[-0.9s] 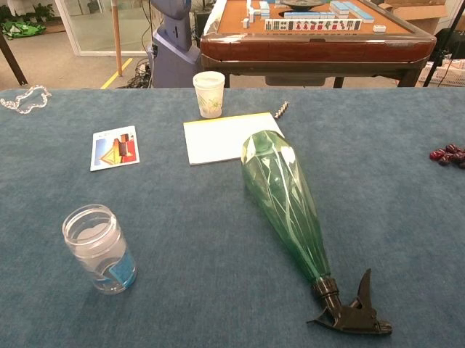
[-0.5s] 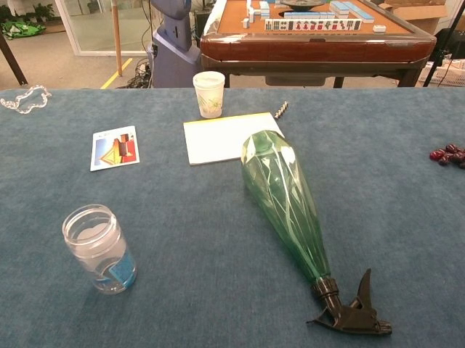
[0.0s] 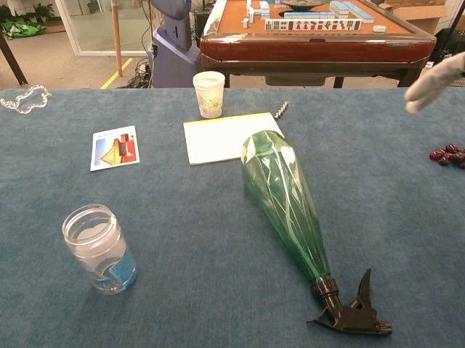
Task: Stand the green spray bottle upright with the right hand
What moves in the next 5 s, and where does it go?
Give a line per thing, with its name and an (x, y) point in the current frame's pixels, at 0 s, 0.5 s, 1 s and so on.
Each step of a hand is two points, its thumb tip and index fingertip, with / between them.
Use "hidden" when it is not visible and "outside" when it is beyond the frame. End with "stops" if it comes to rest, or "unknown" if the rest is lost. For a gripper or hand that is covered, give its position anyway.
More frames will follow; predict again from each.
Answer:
green spray bottle: (298, 223) (298, 223) (298, 223) (322, 231) (335, 232) (337, 233) (338, 233) (339, 232) (341, 224) (340, 181) (364, 114)
five-fingered robot hand: (464, 120)/(407, 98) (297, 114)/(272, 137) (238, 136)/(225, 154) (281, 141)/(272, 160) (346, 156)/(307, 123) (355, 210)/(284, 175) (367, 240)/(297, 219) (370, 261)/(307, 250) (356, 252)/(320, 240) (342, 199)/(317, 174) (361, 124)/(348, 97)

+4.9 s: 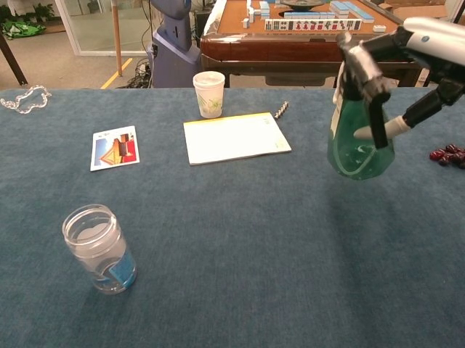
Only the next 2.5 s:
green spray bottle: (362, 116) (375, 106) (365, 111) (357, 115) stops
five-fingered robot hand: (355, 135)/(339, 107) (385, 78)/(387, 55) (373, 94)/(364, 65) (365, 110)/(349, 68) (390, 108)/(380, 46) (440, 64)/(450, 34)

